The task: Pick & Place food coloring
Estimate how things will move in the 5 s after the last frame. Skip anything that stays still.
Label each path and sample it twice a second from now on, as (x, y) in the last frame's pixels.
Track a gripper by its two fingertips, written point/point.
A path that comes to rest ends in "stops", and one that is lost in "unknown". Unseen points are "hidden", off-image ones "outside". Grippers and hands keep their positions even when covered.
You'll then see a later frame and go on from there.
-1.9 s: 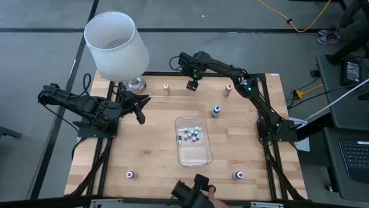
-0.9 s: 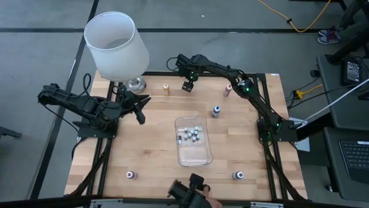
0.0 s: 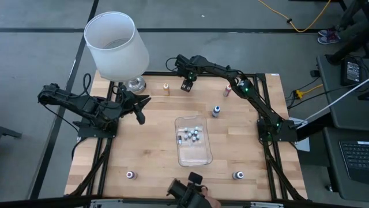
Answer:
robot's left gripper: (150, 96)/(151, 98) (150, 96)/(151, 98) (150, 96)/(151, 98) (151, 97)/(152, 99) (151, 101)/(152, 103) (153, 104)/(154, 106) stops
robot's right gripper: (188, 84)/(190, 80) (188, 83)/(189, 81) (188, 84)/(188, 82) (193, 90)/(193, 88) (206, 112)/(205, 109) (209, 133)/(208, 130) (197, 140)/(196, 138) (189, 141)/(188, 139) (188, 142)/(188, 140) (188, 141)/(187, 139) (188, 141)/(188, 137)

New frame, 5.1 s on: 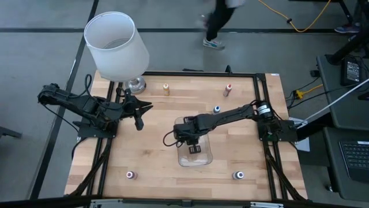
purple food coloring bottle: (131, 175) (131, 175) hidden hidden hidden hidden hidden (153, 163) (168, 144) (182, 132) hidden
robot's left gripper: (152, 104)/(153, 106) (154, 122)/(154, 124) (132, 152)/(132, 155) (129, 168)/(132, 173) (125, 167)/(133, 176) (130, 169)/(138, 178) (130, 173)/(134, 178) (142, 170)/(146, 174) (161, 142)/(164, 147) (179, 129)/(181, 134) (184, 144)/(184, 150)
robot's right gripper: (188, 141)/(188, 136) (197, 126)/(197, 121) (224, 107)/(225, 103) (225, 104)/(226, 99) (223, 110)/(223, 105) stops

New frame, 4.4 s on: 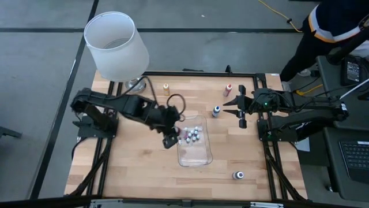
purple food coloring bottle: (182, 132) hidden hidden hidden hidden hidden (183, 153) stops
robot's left gripper: (175, 130)/(177, 136) (183, 139)/(184, 145) (187, 148)/(186, 153) (184, 148)/(183, 154) (186, 147)/(185, 156) (180, 109)/(182, 119) (166, 66)/(172, 73) (171, 73)/(174, 80) (167, 81)/(170, 90) (162, 87)/(164, 96) (164, 86)/(166, 95)

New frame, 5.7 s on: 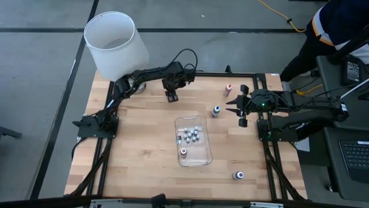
yellow food coloring bottle: hidden hidden (184, 115) (190, 133) hidden hidden hidden hidden hidden (190, 144) (190, 144)
robot's left gripper: (165, 90)/(167, 94) (178, 89)/(180, 94) (174, 107)/(176, 113) (182, 132)/(184, 138) (188, 136)/(188, 142) (190, 135)/(189, 141) (192, 141)/(190, 146) (193, 139)/(190, 145) (192, 136)/(188, 142) (187, 108)/(188, 116) (173, 88)/(177, 97)
robot's right gripper: (226, 109)/(226, 104) (226, 109)/(226, 104) (226, 111)/(226, 106) (226, 113)/(226, 108) (226, 113)/(226, 108) (226, 113)/(226, 108) (227, 113)/(226, 109) (227, 114)/(226, 109) (227, 114)/(226, 109) (227, 113)/(226, 108) (225, 107)/(226, 96)

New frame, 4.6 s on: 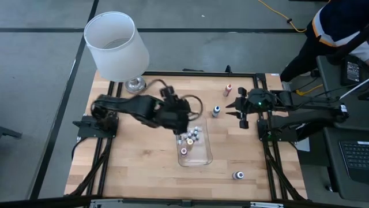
blue food coloring bottle: (216, 112) (216, 112) (216, 112) (216, 112) (216, 111) (225, 107) (220, 116) (202, 133) hidden hidden hidden
robot's left gripper: (183, 102)/(186, 111) (171, 87)/(175, 96) (153, 74)/(158, 83) (135, 69)/(140, 78) (139, 75)/(144, 84) (137, 74)/(143, 83) (135, 73)/(141, 82) (133, 73)/(138, 82) (134, 76)/(139, 85) stops
robot's right gripper: (226, 113)/(226, 108) (224, 107)/(225, 96) (217, 112)/(219, 102) (215, 114)/(217, 105) (216, 113)/(217, 107) (223, 106)/(224, 101) (226, 114)/(227, 108) (208, 132)/(208, 125) (202, 147)/(202, 141) (203, 146)/(203, 140) (202, 144)/(202, 137)

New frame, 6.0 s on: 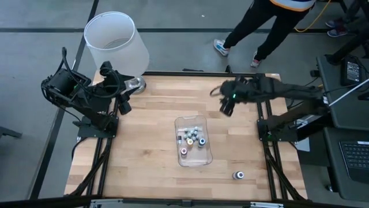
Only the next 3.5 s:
red food coloring bottle: hidden (227, 90) (227, 90) hidden hidden (229, 90) (218, 112) hidden
robot's right gripper: (220, 100)/(224, 93) (229, 82)/(236, 73) (226, 88)/(233, 80) (225, 92)/(231, 86) (226, 93)/(229, 89) (228, 88)/(230, 83) (221, 111)/(222, 105) (209, 137)/(208, 130)

